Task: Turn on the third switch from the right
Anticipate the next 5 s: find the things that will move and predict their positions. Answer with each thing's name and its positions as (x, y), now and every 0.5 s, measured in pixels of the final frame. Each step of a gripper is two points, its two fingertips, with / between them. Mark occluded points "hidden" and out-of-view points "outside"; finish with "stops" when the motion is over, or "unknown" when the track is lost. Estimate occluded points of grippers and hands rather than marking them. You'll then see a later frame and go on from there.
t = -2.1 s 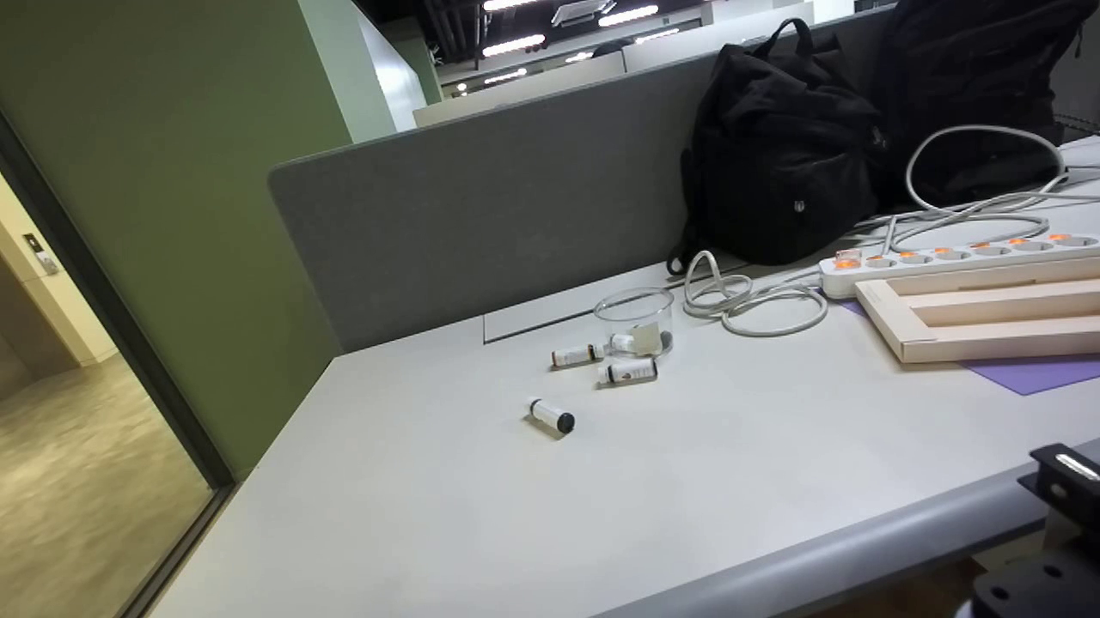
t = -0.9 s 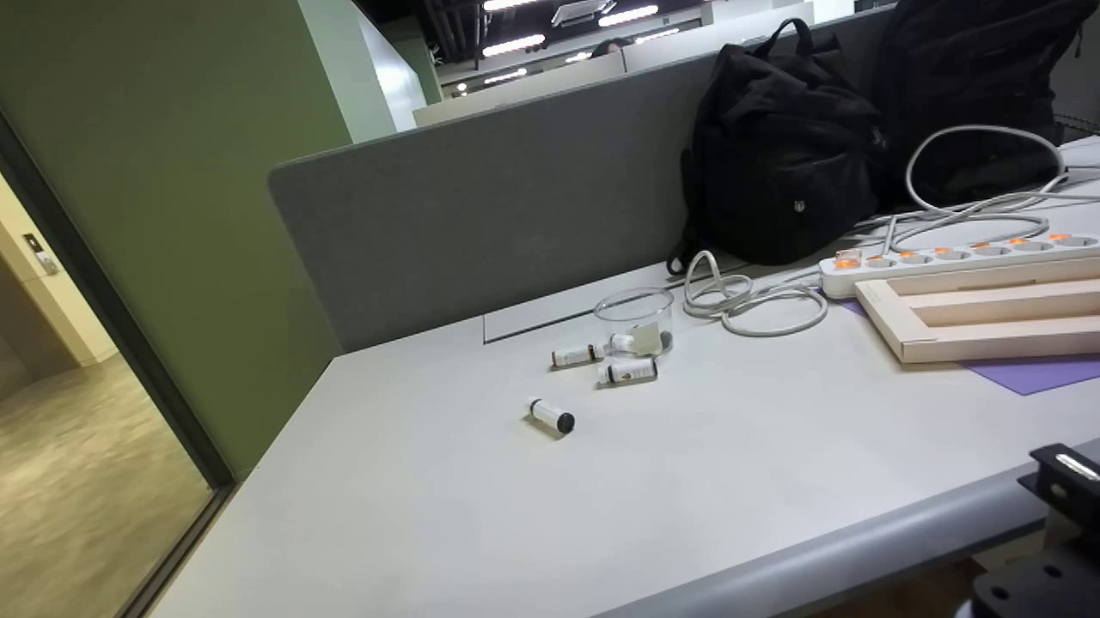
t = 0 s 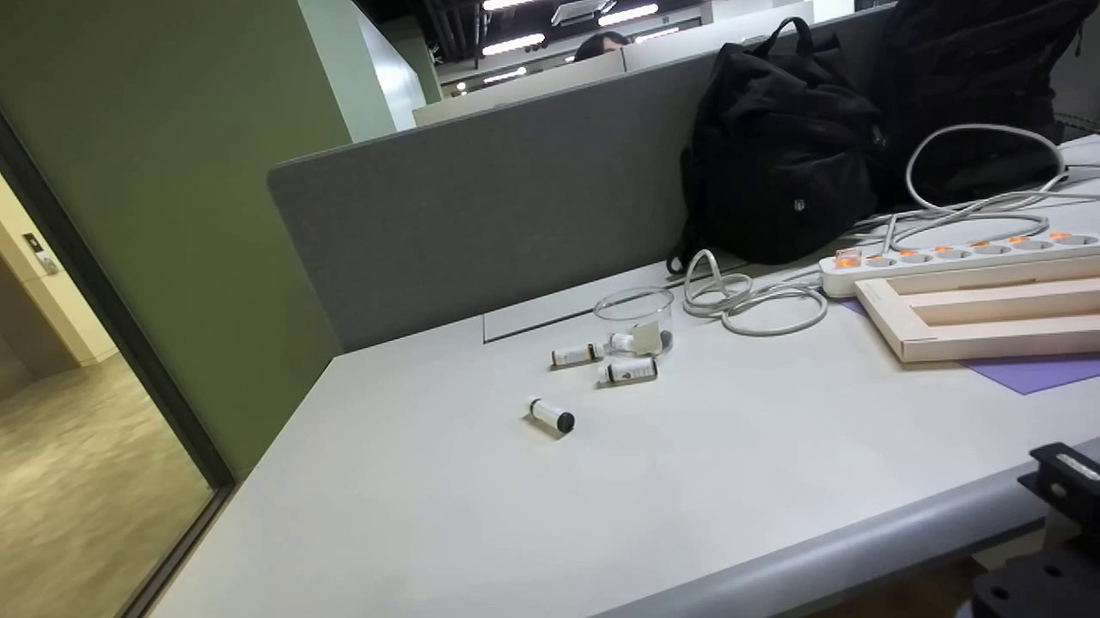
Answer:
black two-finger gripper: outside outside outside (966, 51)/(1038, 48) (990, 89)/(1055, 81) (990, 136)/(1043, 128) (968, 177)/(1005, 172) (962, 211)/(985, 208) (975, 235)/(985, 233) (980, 243)/(989, 241) (993, 244)/(1002, 242)

